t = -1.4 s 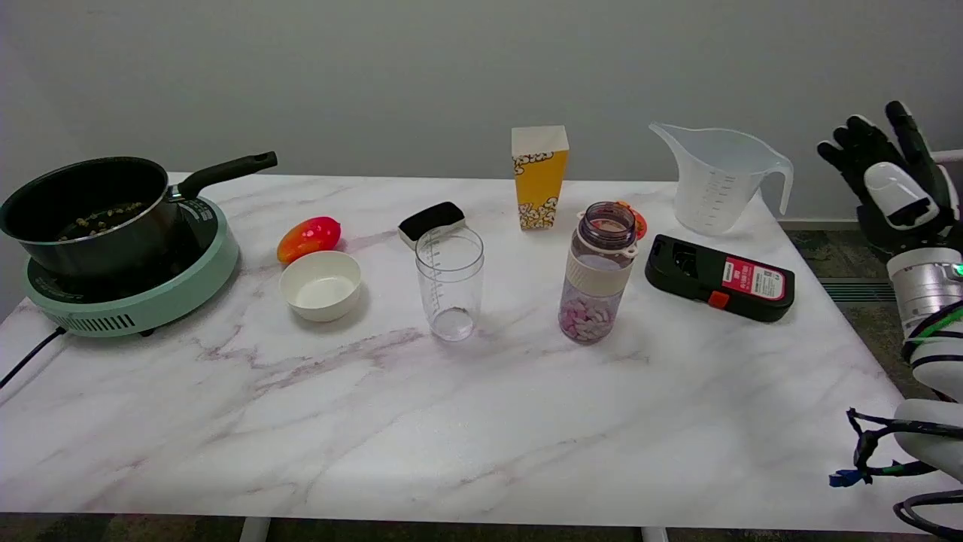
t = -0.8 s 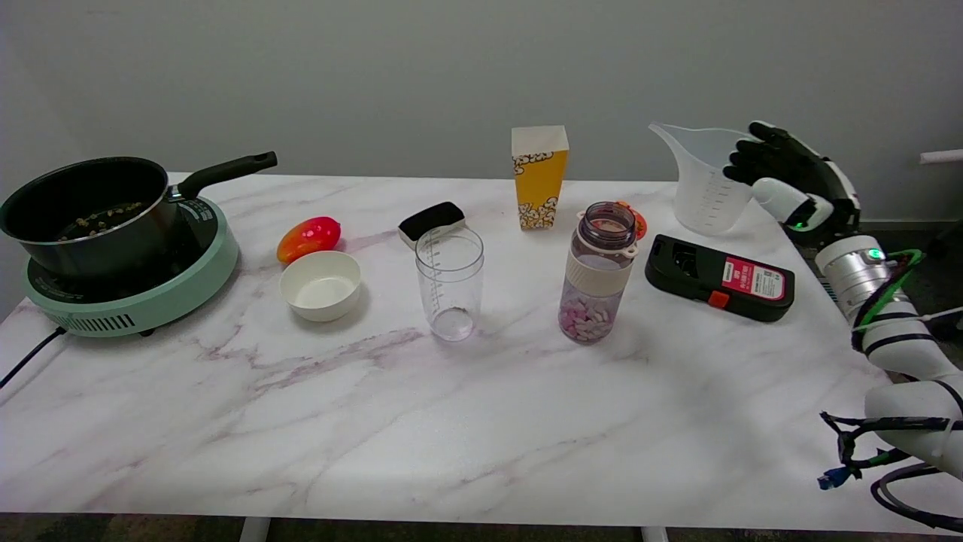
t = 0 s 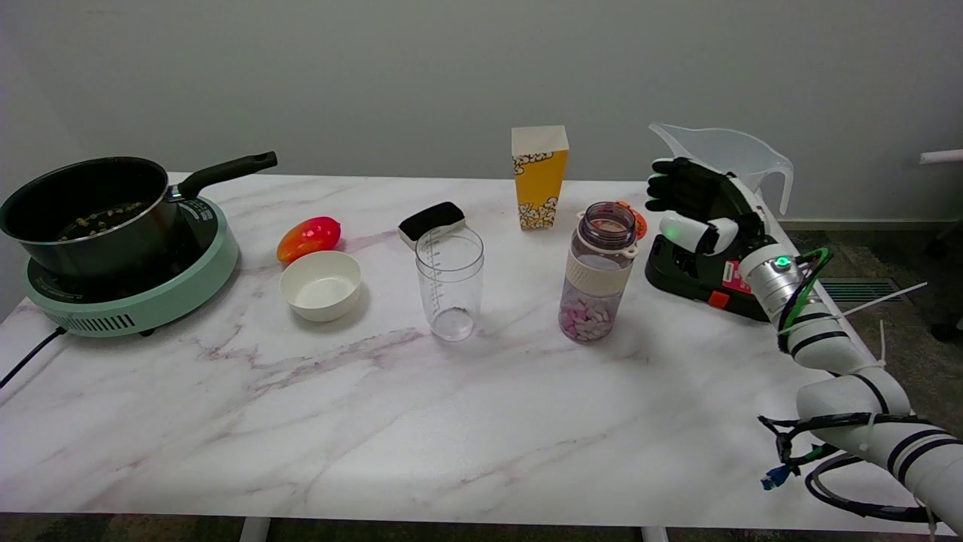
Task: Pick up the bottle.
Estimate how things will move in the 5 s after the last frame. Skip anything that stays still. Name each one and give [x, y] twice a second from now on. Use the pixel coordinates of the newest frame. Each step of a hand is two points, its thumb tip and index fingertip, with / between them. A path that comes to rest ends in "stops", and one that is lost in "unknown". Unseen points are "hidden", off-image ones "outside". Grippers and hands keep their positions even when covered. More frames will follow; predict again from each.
translucent pink bottle: [597, 273] [597, 273] [597, 273] [597, 273] [597, 273] [597, 273] [597, 270] [596, 267] [596, 265] [596, 258] [593, 229]
robot hand: [664, 223]/[656, 166] [667, 245]/[657, 174] [670, 267]/[659, 182] [657, 283]/[648, 194] [638, 297]/[634, 208] [620, 312]/[620, 221] [599, 301]/[610, 228] [577, 291]/[599, 234] [564, 283]/[591, 237] [566, 271]/[591, 228] [563, 242]/[588, 200]

